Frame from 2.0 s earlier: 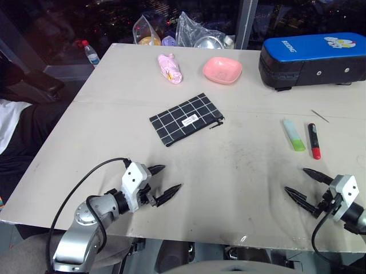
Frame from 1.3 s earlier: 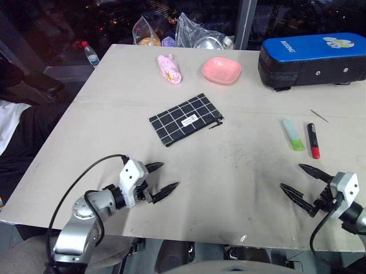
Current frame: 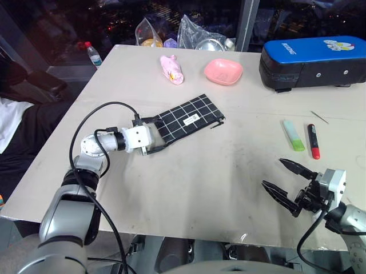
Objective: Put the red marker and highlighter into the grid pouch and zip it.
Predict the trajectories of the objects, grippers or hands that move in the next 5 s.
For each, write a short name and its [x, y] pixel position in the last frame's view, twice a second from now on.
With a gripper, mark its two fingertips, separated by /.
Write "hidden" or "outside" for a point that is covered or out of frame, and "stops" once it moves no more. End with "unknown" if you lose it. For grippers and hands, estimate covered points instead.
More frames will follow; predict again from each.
black grid-pattern zip pouch: [188, 120] [196, 111] [212, 106] [225, 108] [228, 114] [226, 116] [225, 118] [225, 118] [225, 118] [229, 117] [231, 120]
left gripper: [163, 120]/[168, 145] [178, 119]/[181, 132] [189, 109]/[191, 115] [198, 108]/[199, 110] [200, 118]/[201, 120] [196, 120]/[199, 128] [195, 121]/[201, 135] [203, 123]/[206, 130] [209, 124]/[210, 126] [215, 127]/[216, 129] [217, 129]/[218, 132]
right gripper: [278, 159]/[262, 182] [279, 154]/[261, 176] [273, 142]/[253, 161] [265, 129]/[245, 140] [252, 121]/[242, 122] [255, 119]/[252, 120] [256, 119]/[253, 121] [254, 121]/[252, 123] [249, 125]/[247, 127] [231, 124]/[229, 126] [218, 133]/[217, 136]

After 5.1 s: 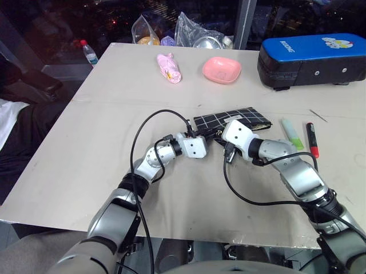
black grid-pattern zip pouch: [232, 121] [235, 120] [240, 118] [236, 118] [241, 117] [243, 118] [243, 117] [243, 116] [240, 116] [241, 115] [243, 114]
black marker with red cap: [312, 140] [312, 140] [312, 140] [312, 140] [312, 140] [313, 141] [316, 140] [327, 133] [284, 122] [264, 119] [244, 114]
left gripper: [217, 130]/[218, 132] [221, 126]/[222, 128] [225, 121]/[226, 123] [225, 121]/[226, 123] [224, 121]/[225, 123] [224, 119]/[225, 121] [224, 119]/[225, 121] [224, 118]/[225, 120] [224, 118]/[225, 120] [224, 116]/[225, 119] [225, 115]/[226, 117]
right gripper: [216, 136]/[214, 138] [234, 128]/[231, 131] [257, 119]/[254, 121] [255, 110]/[234, 126] [276, 113]/[248, 127] [320, 128]/[296, 134] [319, 140]/[308, 141] [331, 138]/[323, 141] [293, 119]/[289, 127] [280, 106]/[273, 123] [273, 90]/[260, 118]

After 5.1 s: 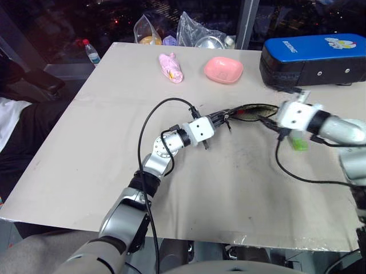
black grid-pattern zip pouch: [243, 114] [245, 114] [246, 115] [247, 115] [247, 115] [249, 116] [253, 118] [252, 119] [249, 119] [241, 117] [231, 115]
green highlighter: [292, 135] [299, 119] [307, 98] [281, 112] [260, 117] [251, 115] [251, 116] [249, 117] [248, 118] hidden hidden
left gripper: [225, 114]/[226, 116] [226, 115]/[227, 117] [228, 115]/[229, 117] [229, 116]/[230, 118] [229, 116]/[230, 118] [231, 116]/[232, 119] [234, 118]/[235, 120] [233, 119]/[234, 121] [230, 120]/[232, 122] [226, 121]/[227, 123] [216, 115]/[222, 126]
right gripper: [272, 87]/[257, 116] [300, 94]/[283, 115] [318, 95]/[304, 109] [294, 110]/[288, 122] [274, 103]/[269, 123] [264, 105]/[252, 129] [252, 133]/[233, 143] [239, 130]/[230, 135] [247, 127]/[244, 129] [287, 126]/[283, 127] [334, 127]/[309, 128]

